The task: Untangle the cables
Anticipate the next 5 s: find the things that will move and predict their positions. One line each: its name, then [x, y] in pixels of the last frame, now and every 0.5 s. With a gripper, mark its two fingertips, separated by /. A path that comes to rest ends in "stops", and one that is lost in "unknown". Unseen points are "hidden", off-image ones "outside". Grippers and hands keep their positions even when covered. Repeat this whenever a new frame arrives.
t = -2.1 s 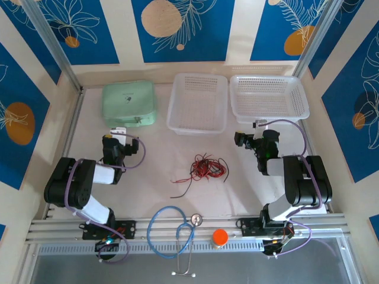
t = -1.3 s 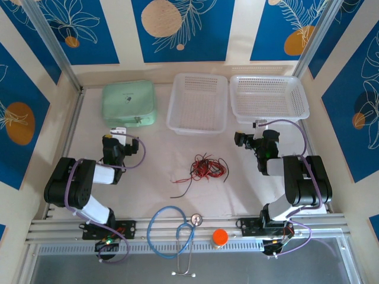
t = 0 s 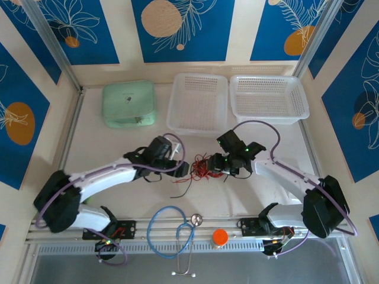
black cable: [195, 173] [195, 172] [193, 172] [189, 172] [189, 172] [189, 172] [190, 174] [191, 175] [192, 173] [191, 169] [189, 166]
red cable: [206, 168] [206, 168] [205, 169] [204, 169] [204, 169] [204, 169] [205, 164] [207, 160] [210, 160] [209, 161] [206, 162]
robot's left gripper: [174, 164]/[187, 168] [193, 164]/[204, 167] [195, 161]/[195, 161] [174, 161]/[187, 165] [180, 155]/[192, 159] [189, 160]/[198, 163] [190, 162]/[197, 164] [180, 149]/[192, 155] [186, 160]/[197, 166] [195, 158]/[203, 162] [193, 160]/[194, 160]
robot's right gripper: [211, 167]/[222, 169] [215, 171]/[222, 175] [223, 165]/[223, 165] [223, 173]/[227, 175] [211, 164]/[216, 165] [214, 165]/[218, 166] [215, 155]/[215, 155] [214, 143]/[214, 143] [224, 160]/[224, 160] [217, 165]/[232, 169] [211, 155]/[223, 158]

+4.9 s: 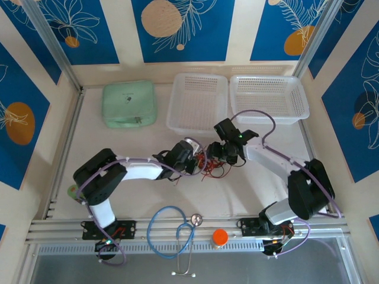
black cable: [189, 166] [185, 166] [180, 168] [180, 169] [180, 169] [179, 170] [176, 173] [173, 176] stops
red cable: [207, 162] [200, 161] [198, 163] [199, 163] [200, 164] [197, 164] [196, 166] stops
black cable: [211, 163] [205, 163] [205, 161] [203, 163] [203, 164] [200, 164] [200, 168] [200, 173] [200, 176] stops
red and black cable bundle: [207, 164] [201, 164] [198, 165] [198, 166] [199, 167] [195, 167] [193, 171] [191, 174] stops
robot's left gripper: [196, 160]/[197, 160] [185, 158]/[186, 158] [171, 158]/[180, 161] [175, 154]/[188, 159] [182, 157]/[192, 161] [179, 156]/[180, 156] [164, 158]/[165, 158] [151, 157]/[165, 156] [157, 160]/[173, 161] [170, 166]/[171, 166] [163, 157]/[164, 157]
robot's right gripper: [212, 156]/[224, 159] [207, 155]/[208, 156] [222, 161]/[227, 163] [203, 153]/[213, 156] [198, 156]/[203, 158] [204, 158]/[205, 158] [212, 170]/[214, 171] [217, 174]/[228, 178] [210, 181]/[221, 184] [216, 181]/[216, 181] [219, 166]/[220, 165]

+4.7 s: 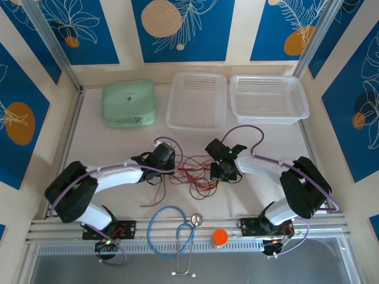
black cable: [173, 178] [171, 179] [169, 180] [169, 180] [169, 182] [170, 183] [175, 181] [180, 179] [185, 177] stops
red cable: [197, 171] [196, 168] [195, 165] [195, 163] [197, 162] [198, 161] [202, 161] [207, 162] [211, 162] stops
black cable: [201, 179] [200, 177] [198, 175] [199, 172] [202, 170] [204, 167] [209, 165] [213, 163] [217, 161] stops
red and black cable bundle: [192, 177] [190, 175] [188, 173] [188, 171] [191, 169] [193, 167] [197, 167] [202, 168] [206, 169] stops
robot's left gripper: [168, 164]/[169, 164] [158, 160]/[159, 160] [152, 161]/[166, 162] [160, 167]/[174, 168] [166, 166]/[166, 166] [160, 163]/[161, 163] [154, 152]/[163, 155] [150, 144]/[168, 149] [154, 157]/[167, 162] [171, 179]/[181, 183] [177, 186]/[184, 189]
robot's right gripper: [220, 177]/[220, 177] [220, 165]/[229, 163] [210, 173]/[224, 178] [202, 172]/[215, 177] [213, 177]/[214, 177] [223, 163]/[223, 163] [236, 164]/[240, 163] [246, 160]/[252, 160] [240, 156]/[247, 158] [234, 153]/[239, 155] [232, 155]/[236, 157]

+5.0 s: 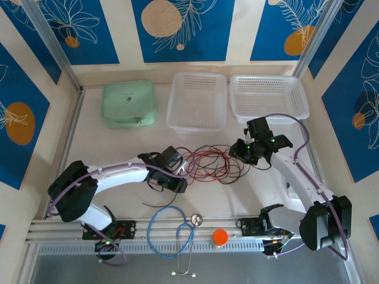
black cable: [185, 177] [184, 172] [182, 167] [179, 166] [176, 156] [172, 144] [160, 126] [179, 107] [201, 99] [202, 102] [203, 109]
red cable: [211, 162] [211, 163] [211, 163] [211, 163] [215, 166] [220, 169] [222, 169] [221, 167] stops
red and black cable bundle: [206, 169] [206, 169] [206, 170] [206, 170] [209, 173] [214, 176] stops
robot's left gripper: [177, 186]/[184, 189] [181, 177]/[181, 177] [180, 166]/[180, 166] [176, 164]/[176, 164] [168, 155]/[168, 155] [155, 139]/[155, 139] [150, 109]/[150, 109] [179, 85]/[179, 85] [200, 67]/[200, 67] [202, 71]/[202, 71] [197, 95]/[210, 101]
robot's right gripper: [232, 155]/[236, 157] [222, 159]/[226, 160] [195, 165]/[204, 166] [187, 153]/[198, 157] [199, 155]/[201, 156] [215, 161]/[215, 161] [216, 161]/[217, 161] [215, 153]/[226, 156] [235, 149]/[247, 155] [236, 158]/[248, 164] [236, 159]/[248, 165]

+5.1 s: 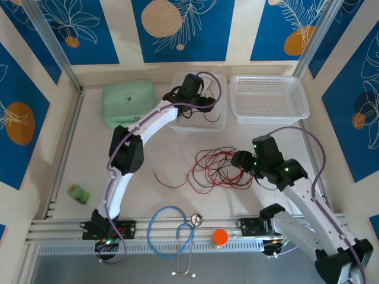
red cable: [221, 166] [221, 167] [221, 168] [219, 168] [220, 163] [222, 161] [224, 157] [227, 143] [234, 123] [255, 91] [289, 84]
red and black cable bundle: [215, 175] [215, 175] [215, 175] [215, 175] [215, 174] [215, 173] [215, 172] [214, 171] [212, 170] stops
robot's left gripper: [197, 95]/[211, 102] [181, 87]/[201, 97] [158, 120]/[178, 129] [165, 146]/[180, 153] [186, 152]/[199, 159] [211, 163]/[220, 170] [209, 163]/[212, 166] [203, 163]/[203, 163] [198, 163]/[198, 163] [194, 163]/[194, 163] [192, 164]/[192, 164]
robot's right gripper: [235, 160]/[247, 165] [214, 167]/[226, 170] [202, 167]/[208, 167] [209, 158]/[209, 158] [218, 145]/[218, 145] [222, 142]/[223, 143] [226, 138]/[226, 138] [234, 126]/[234, 126] [252, 101]/[252, 101] [281, 67]/[281, 67] [300, 34]/[300, 35]

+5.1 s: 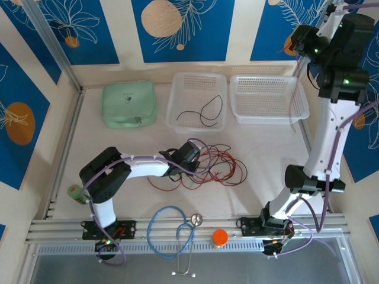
red cable: [294, 83] [259, 74] [261, 103] [263, 103] stops
black cable: [213, 162] [213, 162] [213, 162] [213, 162] [210, 161] [209, 161] [209, 161] [209, 161] [210, 160] [219, 141] [229, 122]
robot's left gripper: [192, 164]/[192, 164] [190, 165]/[190, 165] [190, 160]/[190, 160] [192, 157]/[192, 157] [198, 148]/[198, 148] [197, 146]/[197, 147] [191, 148]/[198, 152] [184, 156]/[195, 163] [186, 162]/[187, 162] [184, 160]/[184, 160] [183, 162]/[183, 162]
robot's right gripper: [298, 31]/[298, 31] [275, 41]/[275, 41] [265, 90]/[265, 90] [254, 100]/[268, 105] [252, 98]/[267, 103] [226, 139]/[238, 141] [220, 157]/[228, 159] [215, 151]/[223, 152] [217, 150]/[219, 150] [223, 136]/[223, 136] [254, 105]/[254, 105]

